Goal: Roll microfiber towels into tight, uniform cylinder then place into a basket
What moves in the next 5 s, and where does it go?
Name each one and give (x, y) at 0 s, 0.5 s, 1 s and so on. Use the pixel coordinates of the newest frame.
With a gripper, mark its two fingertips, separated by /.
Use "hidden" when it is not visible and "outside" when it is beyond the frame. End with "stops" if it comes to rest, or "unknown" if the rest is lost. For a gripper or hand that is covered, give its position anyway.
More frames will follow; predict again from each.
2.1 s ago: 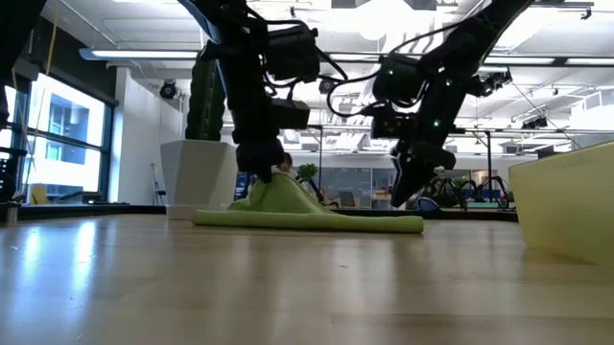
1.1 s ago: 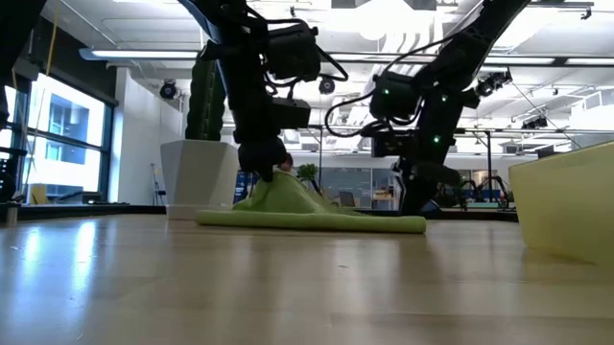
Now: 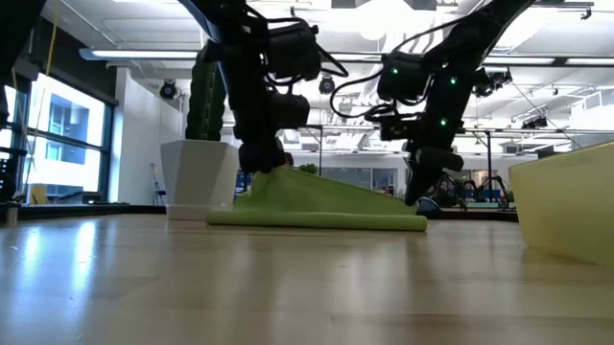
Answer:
green microfiber towel: (307, 205) (305, 206) (304, 207) (307, 213) (310, 219) (309, 220) (310, 221) (312, 222) (317, 223) (329, 223) (329, 223)
robot's left gripper: (269, 157)/(269, 157) (275, 160)/(275, 160) (277, 159)/(277, 159) (267, 159)/(270, 164) (249, 185)/(255, 190) (236, 203)/(241, 205) (226, 192)/(226, 191) (238, 194)/(241, 198) (219, 209)/(221, 212) (254, 183)/(256, 189) (247, 201)/(248, 204)
robot's right gripper: (408, 203)/(408, 203) (403, 200)/(403, 197) (392, 204)/(393, 202) (401, 219)/(403, 217) (400, 217)/(402, 214) (403, 231)/(404, 227) (401, 234)/(403, 230) (401, 234)/(403, 231) (401, 234)/(403, 230) (402, 206)/(406, 208) (410, 219)/(416, 219)

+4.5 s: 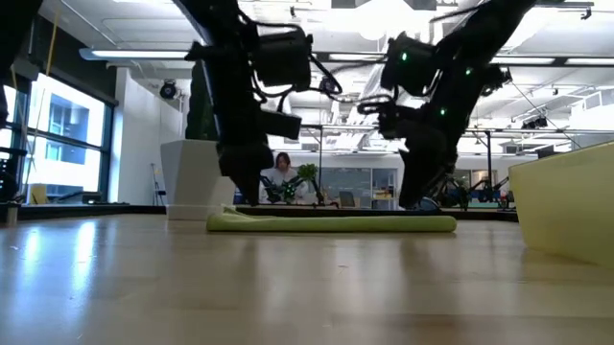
green microfiber towel: (329, 223) (329, 223) (311, 223) (312, 230) (313, 231) (317, 232) (354, 236) stops
robot's left gripper: (254, 183)/(256, 189) (247, 201)/(248, 204) (232, 214)/(235, 217) (276, 194)/(280, 192) (293, 170)/(294, 172) (253, 210)/(253, 212) (286, 189)/(289, 188) (275, 186)/(260, 186) (275, 184)/(251, 196) (275, 185)/(250, 196) (247, 203)/(222, 215)
robot's right gripper: (402, 206)/(406, 208) (410, 219)/(416, 219) (401, 225)/(404, 222) (386, 203)/(390, 201) (394, 191)/(403, 191) (405, 225)/(415, 225) (390, 210)/(396, 209) (436, 188)/(419, 185) (431, 202)/(409, 195) (407, 175)/(389, 171) (390, 226)/(374, 220)

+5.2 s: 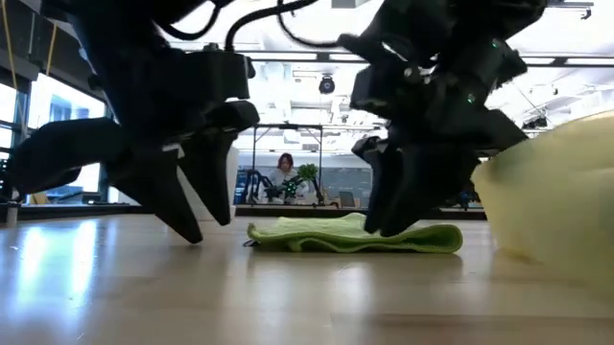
green microfiber towel: (354, 236) (354, 236) (311, 234) (282, 233) (282, 233) (282, 233) (282, 233) (282, 233) (282, 233) (280, 233) (276, 233)
translucent yellow plastic basket: (555, 198) (556, 198) (556, 198) (556, 198) (573, 198) (602, 196) stops
robot's left gripper: (229, 199)/(204, 213) (184, 154)/(157, 158) (138, 60)/(108, 43) (139, 50)/(110, 33) (149, 59)/(125, 45) (150, 60)/(128, 46) (177, 99)/(154, 102) (183, 170)/(157, 182) (189, 144)/(167, 151) (160, 147)/(133, 141) (251, 103)/(240, 99)
robot's right gripper: (381, 233)/(367, 228) (334, 181)/(333, 181) (311, 231)/(312, 230) (300, 185)/(303, 190) (467, 196)/(458, 207) (594, 195)/(572, 200) (398, 191)/(381, 184) (393, 239)/(367, 220) (382, 252)/(351, 228) (368, 251)/(364, 248) (343, 221)/(342, 221)

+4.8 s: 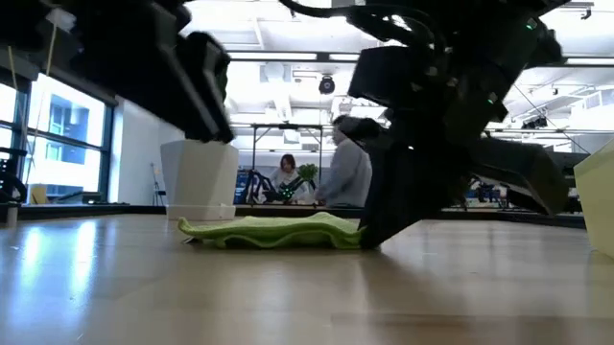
green microfiber towel: (279, 233) (269, 232) (269, 231) (284, 233) (284, 232) (262, 223) (264, 225) (273, 237) stops
robot's left gripper: (231, 110)/(214, 104) (243, 145)/(229, 151) (273, 203)/(268, 220) (225, 217)/(210, 236) (206, 230)/(199, 237) (196, 174)/(196, 173) (201, 158)/(198, 155) (223, 186)/(212, 174) (219, 192)/(211, 179) (220, 193)/(213, 180) (182, 193)/(171, 175)
robot's right gripper: (360, 240)/(359, 240) (343, 222)/(343, 222) (340, 216)/(340, 216) (360, 228)/(360, 228) (361, 229)/(361, 229) (357, 217)/(357, 217) (365, 220)/(363, 222) (449, 232)/(412, 229) (440, 230)/(401, 212) (444, 143)/(407, 128) (402, 192)/(369, 175)

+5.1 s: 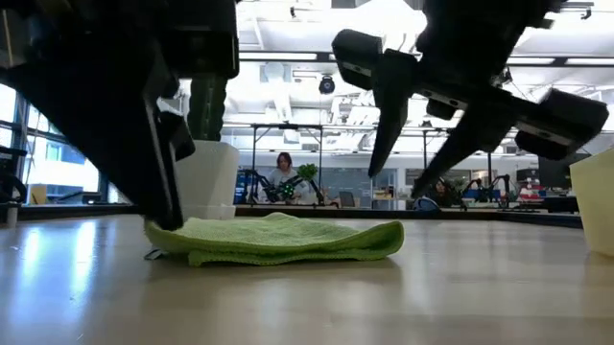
green microfiber towel: (275, 241) (273, 241) (271, 241) (263, 238) (259, 225) (286, 229) (290, 233) stops
robot's left gripper: (180, 187)/(169, 170) (206, 56)/(197, 19) outside (174, 44)/(159, 16) (183, 132)/(161, 124) (235, 107)/(214, 98) (292, 169)/(282, 170) (257, 206)/(252, 212) (252, 217)/(246, 223) (251, 221)/(247, 225) (247, 223)/(244, 227)
robot's right gripper: (408, 193)/(372, 176) (398, 238)/(360, 218) (381, 248)/(377, 247) (384, 216)/(384, 216) (344, 200)/(344, 200) (361, 222)/(361, 222) (362, 227)/(362, 227) (364, 228)/(364, 228) (398, 154)/(379, 165) (391, 205)/(364, 197) (376, 238)/(353, 227)

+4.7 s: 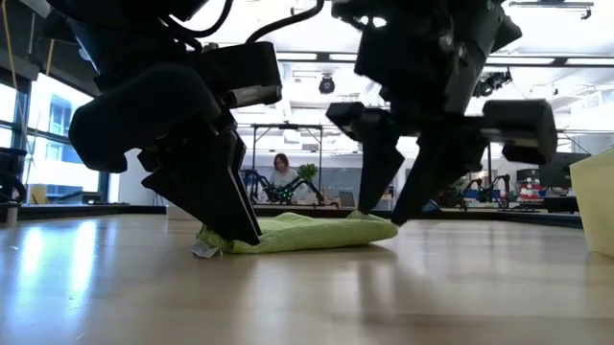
green microfiber towel: (294, 234) (286, 235) (285, 235) (290, 228) (287, 222) (281, 221) (278, 222) (281, 221) (285, 222) (282, 225) (276, 229)
robot's left gripper: (249, 222)/(245, 226) (247, 223)/(244, 227) (241, 177)/(236, 171) (241, 112)/(235, 97) (255, 145)/(248, 145) (266, 149)/(258, 155) (250, 183)/(248, 193) (237, 211)/(237, 217) (225, 226)/(227, 225) (234, 227)/(237, 224) (235, 227)/(238, 224)
robot's right gripper: (390, 218)/(363, 209) (370, 237)/(349, 227) (371, 251)/(369, 250) (382, 220)/(382, 220) (365, 212)/(365, 212) (353, 214)/(353, 214) (347, 210)/(347, 210) (347, 205)/(348, 210) (400, 96)/(369, 113) (374, 212)/(352, 201) (356, 229)/(335, 214)

